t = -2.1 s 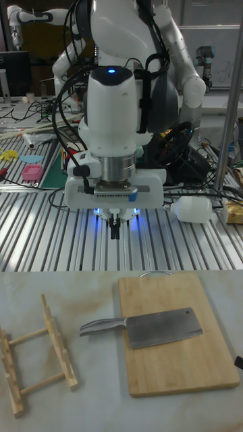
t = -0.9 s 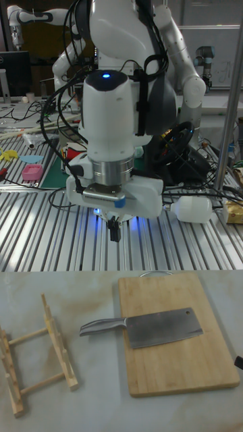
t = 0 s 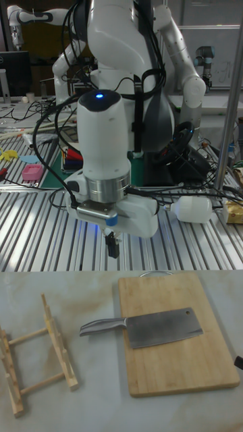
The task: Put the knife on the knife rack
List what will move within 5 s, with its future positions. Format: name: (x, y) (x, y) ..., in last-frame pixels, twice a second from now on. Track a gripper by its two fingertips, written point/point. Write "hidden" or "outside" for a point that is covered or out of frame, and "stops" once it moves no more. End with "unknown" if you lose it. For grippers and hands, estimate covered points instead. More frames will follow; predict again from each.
robot gripper: (111, 256)/(116, 258) (111, 256)/(116, 258) (111, 257)/(116, 259) (110, 258)/(115, 259) (110, 258)/(115, 260) (109, 260)/(115, 265) (108, 262)/(116, 272) (106, 265)/(117, 279) (104, 267)/(118, 286) (103, 270)/(119, 293) (102, 274)/(119, 300)

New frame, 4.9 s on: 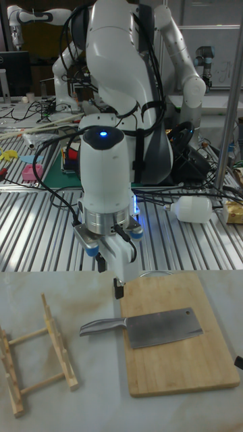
robot gripper: (102, 271)/(120, 298) (103, 284)/(118, 311) (105, 297)/(115, 324) (106, 303)/(115, 331) (107, 306)/(114, 335) (108, 310)/(114, 338) (109, 312)/(114, 341) (109, 314)/(114, 343) (109, 314)/(114, 343) (109, 314)/(114, 343) (110, 316)/(116, 345)

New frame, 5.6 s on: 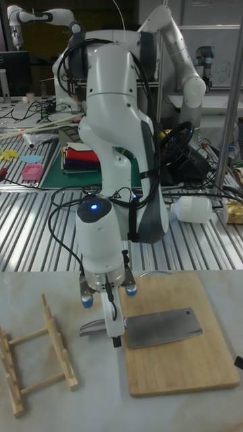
steel cleaver knife: (146, 328) (146, 328) (146, 329) (146, 330) (146, 330) (142, 326) (140, 323) (136, 319) (132, 314) (128, 311) (124, 310)
robot gripper: (111, 317)/(118, 347) (112, 320)/(119, 349) (114, 324)/(118, 344) (115, 329)/(117, 339) (114, 329)/(117, 337) (112, 324)/(114, 333) (109, 322)/(113, 331) (107, 318)/(110, 327) (104, 313)/(108, 321) (101, 308)/(105, 317) (99, 306)/(103, 315)

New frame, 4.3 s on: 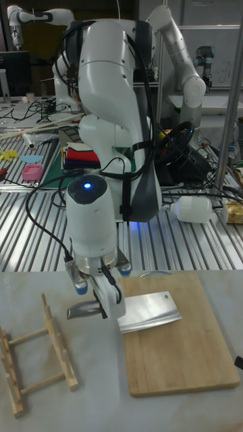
steel cleaver knife: (129, 312) (126, 310) (122, 309) (118, 308) (114, 308) (110, 307) (104, 308) (98, 309) (98, 310) (99, 312) (99, 312)
robot gripper: (102, 309)/(106, 318) (100, 307)/(104, 316) (98, 305)/(102, 313) (96, 302)/(99, 311) (92, 302)/(96, 311) (89, 302)/(93, 311) (83, 302)/(87, 311) (77, 302)/(80, 312) (76, 303)/(78, 312) (75, 303)/(77, 313) (74, 303)/(75, 313)

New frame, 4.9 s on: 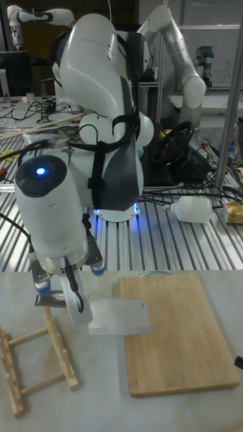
steel cleaver knife: (99, 312) (98, 313) (97, 313) (92, 312) (74, 308) (56, 303) (41, 300) (33, 304) (26, 308) (20, 311) (20, 313)
robot gripper: (74, 303)/(76, 313) (73, 302)/(74, 312) (72, 301)/(73, 311) (68, 300)/(69, 309) (49, 296)/(49, 306) (29, 293)/(29, 303) (14, 290)/(13, 300) outside outside outside outside

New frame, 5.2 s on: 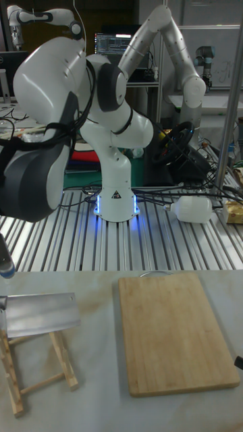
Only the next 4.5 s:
steel cleaver knife: (21, 314) (19, 316) (17, 318) (15, 318) (13, 319) (12, 320) stops
wooden peg rack: (36, 356) (36, 356) (36, 356) (34, 355) (32, 354) (30, 353) (28, 352) (27, 351) (26, 350) (25, 349)

